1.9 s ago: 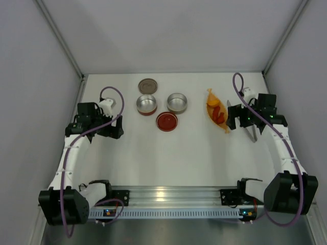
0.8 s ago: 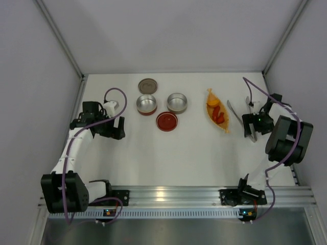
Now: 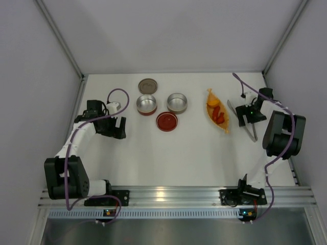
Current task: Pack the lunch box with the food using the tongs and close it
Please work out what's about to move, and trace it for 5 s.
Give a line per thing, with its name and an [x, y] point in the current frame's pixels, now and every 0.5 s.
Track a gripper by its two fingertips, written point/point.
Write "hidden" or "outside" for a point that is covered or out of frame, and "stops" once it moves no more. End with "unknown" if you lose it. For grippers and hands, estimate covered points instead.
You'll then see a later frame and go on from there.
metal tongs: [244, 119] [244, 119] [244, 119] [245, 118] [248, 116] [252, 114] [253, 105] [248, 100] [239, 102] [234, 102] [233, 102]
robot's left gripper: [111, 133]/[125, 136] [110, 132]/[125, 136] [110, 131]/[125, 135] [110, 131]/[125, 135] [110, 131]/[125, 135] [110, 130]/[125, 134] [112, 129]/[127, 133] [114, 126]/[128, 130] stops
robot's right gripper: [239, 126]/[253, 122] [239, 124]/[250, 121] [239, 125]/[252, 121] [240, 125]/[251, 121] [247, 126]/[251, 125] [250, 118]/[253, 117] [252, 107]/[256, 106] [244, 103]/[247, 102] [232, 105]/[236, 104] [230, 105]/[236, 105] [229, 106]/[234, 106]

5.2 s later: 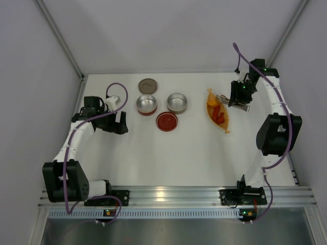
metal tongs: [232, 103] [231, 102] [230, 100] [227, 97] [206, 95] [182, 95] [169, 96] [166, 99] [171, 100] [200, 100] [227, 106]
round orange food piece: [213, 102] [210, 101] [207, 100] [203, 97] [181, 96] [157, 97] [146, 99] [144, 104] stops
robot's left gripper: [113, 127]/[128, 130] [113, 127]/[128, 131] [113, 127]/[127, 131] [113, 127]/[127, 131] [114, 123]/[128, 126] [112, 120]/[126, 122] [112, 120]/[127, 122] [112, 120]/[126, 122] [112, 119]/[126, 121] [111, 117]/[126, 120] [109, 117]/[124, 121]
robot's right gripper: [229, 106]/[234, 106] [229, 107]/[231, 107] [226, 105]/[228, 105] [225, 101]/[227, 101] [196, 90]/[197, 89] [173, 96]/[174, 96] [169, 101]/[170, 100] [165, 104]/[166, 103] [164, 104]/[167, 103] [177, 90]/[180, 89] [228, 110]/[232, 110]

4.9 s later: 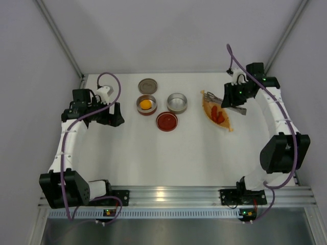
metal tongs: [225, 103] [233, 115] [231, 117] [229, 117] [226, 117] [225, 114] [217, 109] [203, 104] [191, 100] [190, 102] [190, 103]
red sausage: [214, 113] [214, 113] [214, 113] [214, 113] [213, 112] [213, 112] [204, 108] [189, 103] [174, 98] [174, 101] [175, 103]
robot's right gripper: [222, 107]/[226, 106] [230, 118]/[235, 117] [225, 120]/[231, 120] [224, 121]/[229, 121] [222, 119]/[227, 119] [222, 119]/[226, 119] [223, 110]/[227, 110] [199, 95]/[203, 94] [190, 104]/[193, 102] [189, 106]/[192, 104] [189, 107]/[192, 105]

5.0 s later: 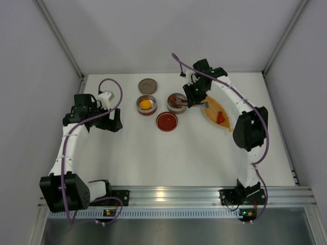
metal tongs: [190, 103] [188, 102] [198, 99] [232, 106] [235, 119] [234, 120] [233, 120] [232, 116] [228, 107] [206, 99] [199, 97]
red-brown chicken drumstick: [220, 118] [220, 118] [220, 118] [220, 118] [220, 118] [220, 118] [219, 118] [219, 114] [213, 104] [190, 96] [184, 94]
robot's right gripper: [189, 107]/[192, 105] [186, 107]/[192, 104] [194, 101]/[199, 98] [229, 109]/[234, 107] [234, 124]/[239, 122] [231, 124]/[239, 122] [230, 124]/[236, 122] [230, 120]/[235, 119] [229, 110]/[233, 109] [206, 103]/[210, 100] [197, 99]/[200, 96]

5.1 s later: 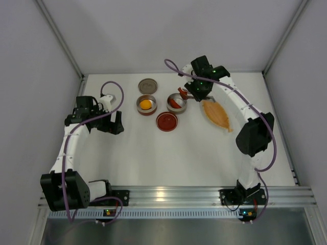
metal tongs: [198, 96] [195, 98] [194, 99] [196, 98] [212, 103] [248, 108] [246, 113] [246, 119] [242, 122] stops
red-brown chicken drumstick: [183, 93] [180, 95] [178, 100] stops
robot's right gripper: [197, 100]/[200, 97] [194, 101]/[197, 98] [192, 103]/[198, 96] [191, 98]/[197, 92] [209, 108]/[215, 105] [246, 110]/[253, 110] [242, 116]/[250, 116] [242, 123]/[251, 123] [241, 125]/[253, 124] [242, 103]/[258, 99] [190, 121]/[197, 117]

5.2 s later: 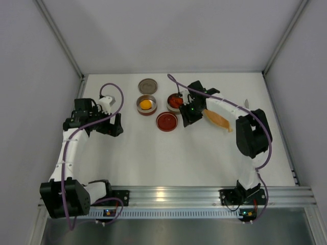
round red lid: [167, 121] [167, 121] [167, 121] [172, 122] [178, 113] [173, 122] [170, 118] [168, 116] [167, 116] [166, 117] [166, 114]
robot's left gripper: [108, 126]/[123, 131] [108, 127]/[123, 131] [107, 127]/[122, 131] [112, 124]/[126, 130] [133, 114]/[140, 130] [154, 113]/[155, 136] [166, 113]/[171, 136] [163, 107]/[170, 123] [163, 110]/[169, 123] [166, 112]/[169, 118] [167, 110]/[167, 111]
robot's right gripper: [184, 126]/[189, 124] [176, 121]/[182, 119] [175, 122]/[178, 121] [180, 119]/[180, 119] [184, 99]/[185, 98] [174, 107]/[174, 107] [172, 103]/[172, 103] [172, 102]/[172, 102] [172, 104]/[172, 103] [170, 108]/[170, 108] [173, 103]/[178, 92]

